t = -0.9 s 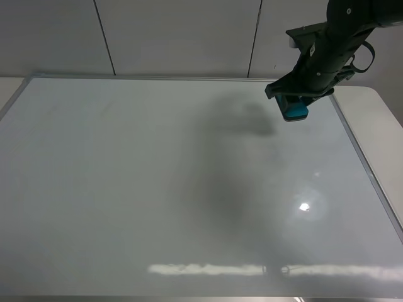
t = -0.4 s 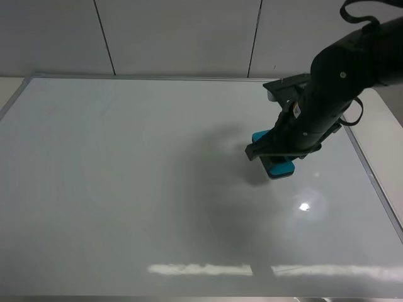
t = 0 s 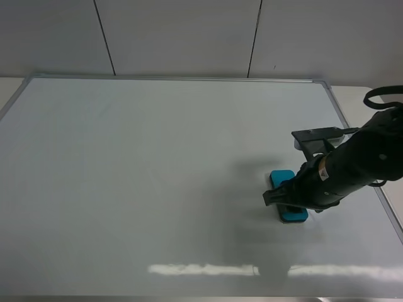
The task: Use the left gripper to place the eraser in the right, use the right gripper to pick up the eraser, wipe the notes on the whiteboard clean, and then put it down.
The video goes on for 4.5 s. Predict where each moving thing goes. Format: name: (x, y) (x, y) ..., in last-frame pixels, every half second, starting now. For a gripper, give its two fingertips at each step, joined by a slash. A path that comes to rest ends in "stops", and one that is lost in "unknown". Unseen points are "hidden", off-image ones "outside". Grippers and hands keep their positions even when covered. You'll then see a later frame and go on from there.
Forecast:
right gripper: (271, 199)/(297, 203) (272, 194)/(297, 201) (269, 194)/(292, 201) (268, 199)/(285, 204) (270, 194)/(285, 198) (276, 168)/(297, 177) outside outside outside outside

